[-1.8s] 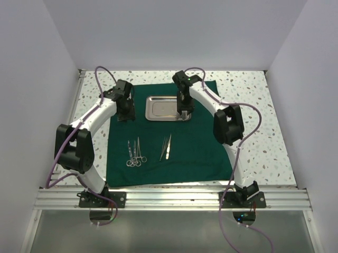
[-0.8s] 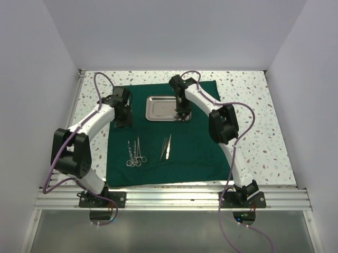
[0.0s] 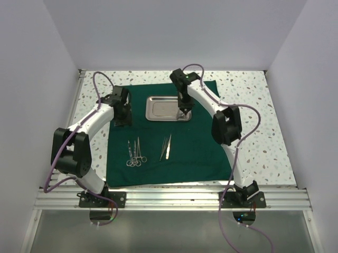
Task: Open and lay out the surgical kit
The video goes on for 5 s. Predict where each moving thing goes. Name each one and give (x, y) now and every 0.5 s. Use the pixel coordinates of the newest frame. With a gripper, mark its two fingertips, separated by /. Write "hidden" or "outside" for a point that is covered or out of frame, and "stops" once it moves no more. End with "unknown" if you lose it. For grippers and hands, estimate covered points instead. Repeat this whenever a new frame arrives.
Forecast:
short steel scalpel handle: (183, 112) (198, 137) (194, 146) stops
robot's left gripper: (124, 126)/(130, 125) (126, 122)/(132, 121) (135, 104)/(144, 103) (162, 110)/(170, 110) (171, 116)/(179, 118) (173, 114)/(182, 115) (177, 116)/(182, 117) (177, 116)/(179, 117) (177, 116)/(178, 116) (176, 116)/(177, 116) (189, 127)/(190, 127)
robot's right gripper: (186, 112)/(187, 112) (200, 138)/(201, 138) (190, 153)/(199, 153) (191, 132)/(204, 131) (202, 131)/(216, 131) (203, 131)/(216, 131) (205, 133)/(218, 132) (207, 135)/(220, 135) (208, 136)/(221, 135) (209, 126)/(221, 127) (209, 127)/(221, 128)

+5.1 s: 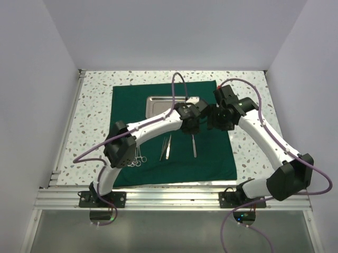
robot's left gripper: (191, 133)/(192, 133) (194, 156)/(195, 156) (184, 149)/(198, 147) (141, 119)/(156, 114) (117, 140)/(132, 135) (113, 141)/(129, 137) (110, 140)/(126, 137) (109, 139)/(125, 137) (109, 139)/(125, 137) (109, 140)/(125, 138) (111, 140)/(127, 137)
robot's right gripper: (209, 128)/(221, 129) (213, 136)/(225, 137) (208, 128)/(220, 130) (188, 103)/(198, 105) (177, 96)/(185, 97) (180, 104)/(187, 105) (180, 104)/(186, 105) (182, 100)/(186, 101) (182, 101)/(183, 101) stops

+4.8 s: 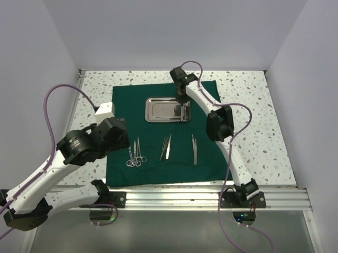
slim steel scalpel handle: (182, 111) (182, 111) (182, 111) (182, 112) (182, 112) (182, 112) hidden hidden hidden (198, 151) (198, 151)
robot's left gripper: (111, 140)/(127, 138) (113, 139)/(129, 136) (114, 138)/(130, 136) (114, 138)/(130, 136) (111, 139)/(127, 137) (109, 139)/(125, 138) (110, 138)/(126, 138) (119, 131)/(141, 134) (125, 113)/(146, 115) (123, 111)/(143, 112) (119, 114)/(139, 114)
robot's right gripper: (182, 103)/(182, 103) (184, 92)/(184, 92) (180, 109)/(187, 109) (177, 121)/(184, 121) (178, 120)/(183, 120) (181, 121)/(181, 121) (181, 115)/(181, 115) (195, 119)/(195, 120) (206, 155)/(206, 155) (198, 155)/(198, 155) (187, 142)/(204, 143)

